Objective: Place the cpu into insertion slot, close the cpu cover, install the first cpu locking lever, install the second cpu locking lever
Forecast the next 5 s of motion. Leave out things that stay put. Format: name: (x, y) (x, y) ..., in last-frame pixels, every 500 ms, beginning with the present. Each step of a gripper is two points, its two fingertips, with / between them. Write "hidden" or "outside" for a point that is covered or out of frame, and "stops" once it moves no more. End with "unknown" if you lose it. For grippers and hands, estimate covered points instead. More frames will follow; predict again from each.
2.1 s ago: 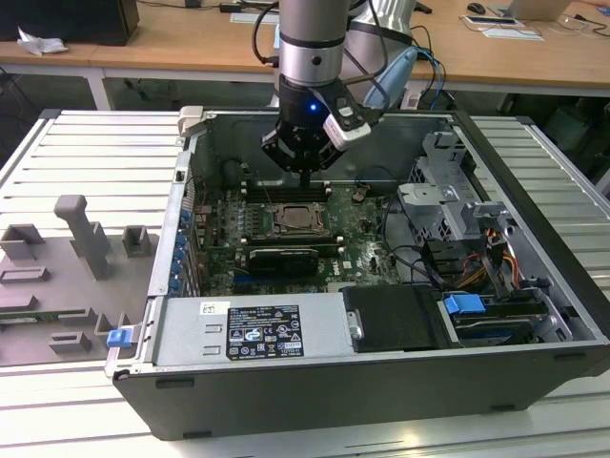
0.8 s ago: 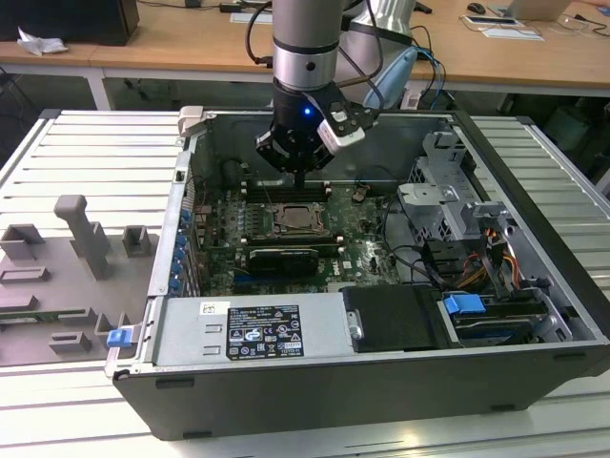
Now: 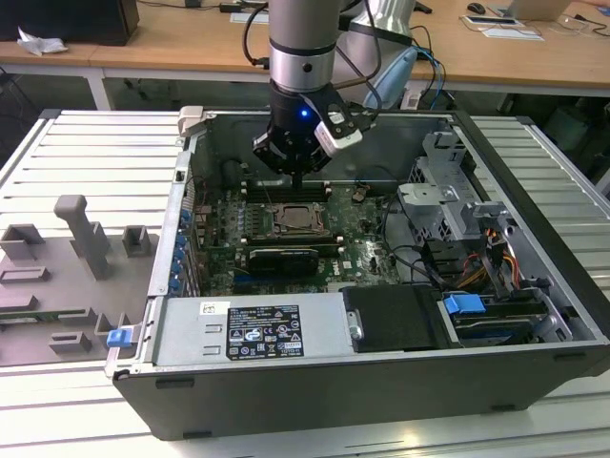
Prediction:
gripper: (296, 193)/(295, 193) (280, 195)/(280, 195) (271, 195)/(270, 195) (264, 195)/(263, 195) (258, 192)/(258, 192) (254, 190)/(254, 190) (253, 187)/(252, 187) (253, 186)/(252, 186) (253, 186)/(253, 186) (257, 186)/(256, 186) (262, 186)/(261, 186)

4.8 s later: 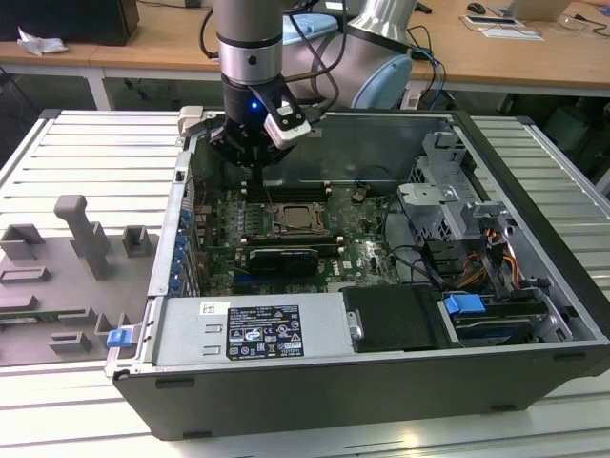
metal cpu locking lever: (269, 195) (269, 195) (270, 195) (270, 195) (270, 195) (270, 195) (272, 194) (278, 194) (292, 195) stops
gripper: (259, 186)/(259, 186) (266, 186)/(266, 186) (269, 187)/(269, 187) (262, 190)/(262, 190) (256, 189)/(256, 189) (257, 184)/(257, 184) (265, 183)/(265, 183) (272, 183)/(272, 183) (278, 183)/(278, 183) (278, 181)/(278, 181) (284, 182)/(284, 182)

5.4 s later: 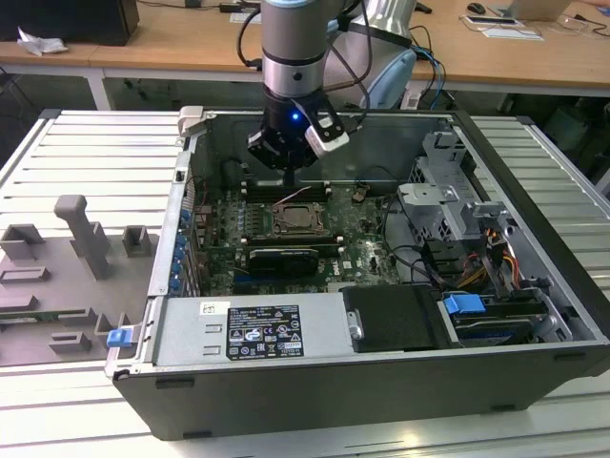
gripper: (288, 185)/(288, 185) (289, 186)/(289, 186) (289, 186)/(289, 186) (290, 186)/(289, 186) (290, 187)/(289, 187) (290, 187)/(290, 188) (293, 189)/(293, 189) (297, 190)/(296, 190) (299, 192)/(299, 192) (302, 194)/(302, 194) (304, 195)/(304, 196)

